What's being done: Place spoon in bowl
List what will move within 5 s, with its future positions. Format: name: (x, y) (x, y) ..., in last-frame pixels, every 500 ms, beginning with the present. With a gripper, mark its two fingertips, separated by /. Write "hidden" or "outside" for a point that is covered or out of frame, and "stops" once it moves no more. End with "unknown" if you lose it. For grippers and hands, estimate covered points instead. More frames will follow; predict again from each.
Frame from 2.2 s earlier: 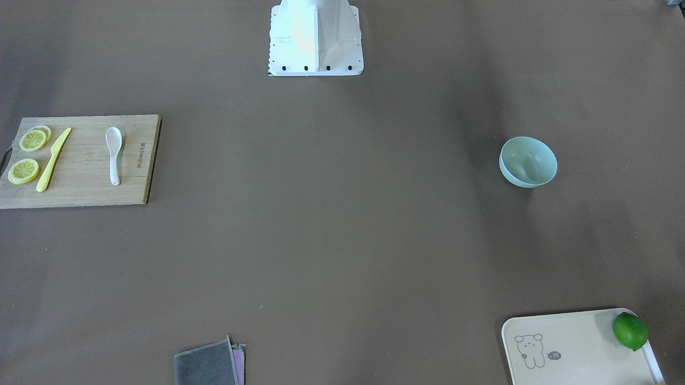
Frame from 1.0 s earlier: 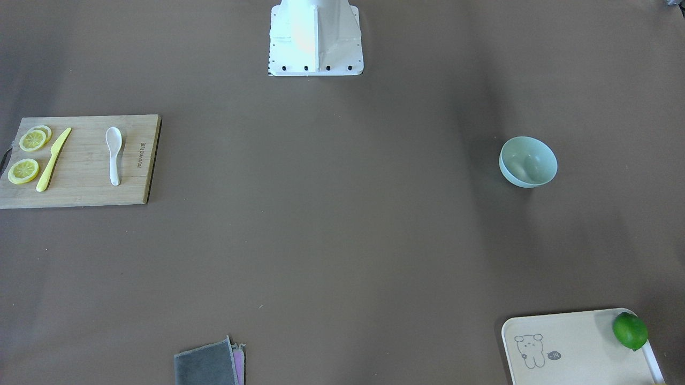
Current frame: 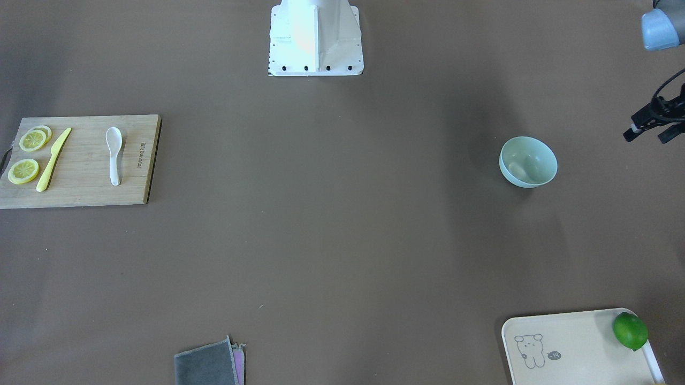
pale green bowl: (528, 161) (528, 161) (528, 161) (520, 163) (488, 168) (457, 174) (402, 172) (341, 167) (321, 167) (311, 168) (307, 168)
robot's left gripper: (660, 141)/(627, 139) (604, 157)/(572, 154) (577, 167)/(547, 163) (562, 169)/(540, 165) (541, 171)/(540, 171) (491, 178)/(490, 178) (420, 171)/(418, 171) (366, 165)/(364, 165) (345, 166)/(344, 166) (335, 167)/(333, 167) (336, 167)/(334, 167)
robot's right gripper: outside outside outside outside outside outside (50, 140)/(7, 149) (96, 140)/(55, 148) (114, 141)/(74, 149) (125, 148)/(87, 156) (124, 155)/(99, 160)

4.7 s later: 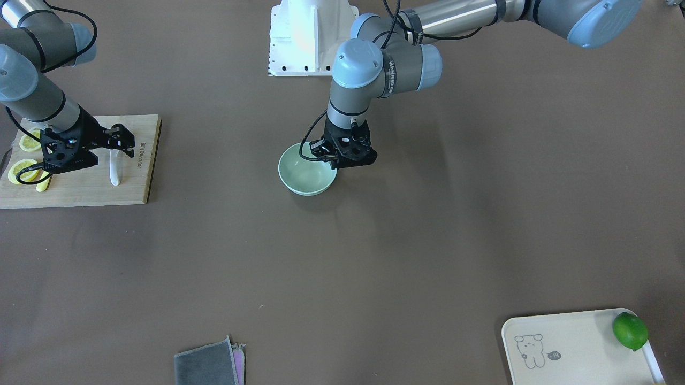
white spoon: (113, 152) (114, 152) (123, 153) (149, 154) (178, 157) (227, 166) (277, 175) (296, 178) (300, 178) stops
robot's left gripper: (335, 167)/(333, 167) (336, 166)/(334, 166) (345, 163)/(322, 165) (393, 162)/(355, 163) (498, 180)/(458, 176) (575, 182)/(533, 174) (582, 183)/(540, 175) (580, 182)/(540, 174) (580, 182)/(539, 174) (591, 183)/(550, 176) (666, 162)/(622, 154)
robot's right gripper: (128, 150)/(92, 157) (122, 157)/(99, 161) (115, 159)/(108, 160) (123, 155)/(116, 156) (183, 164)/(176, 165) (261, 185)/(254, 184) (289, 186)/(282, 185) (298, 181)/(291, 180) (308, 180)/(286, 176) (274, 183)/(234, 179) (111, 170)/(64, 173)

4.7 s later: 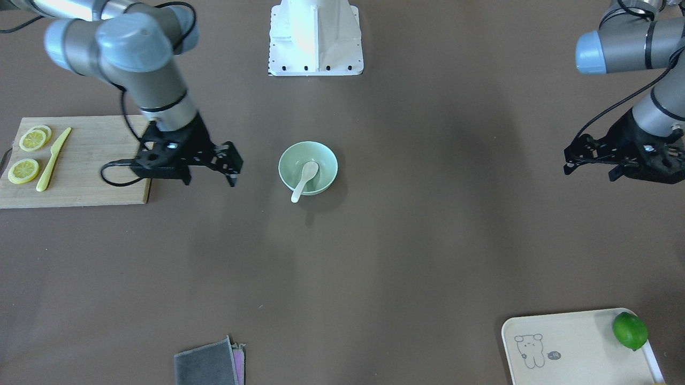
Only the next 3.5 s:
robot's left gripper: (609, 178)/(567, 172) outside/(658, 146) outside outside outside stops
robot's right gripper: (228, 181)/(185, 180) (48, 158)/outside outside outside outside outside stops

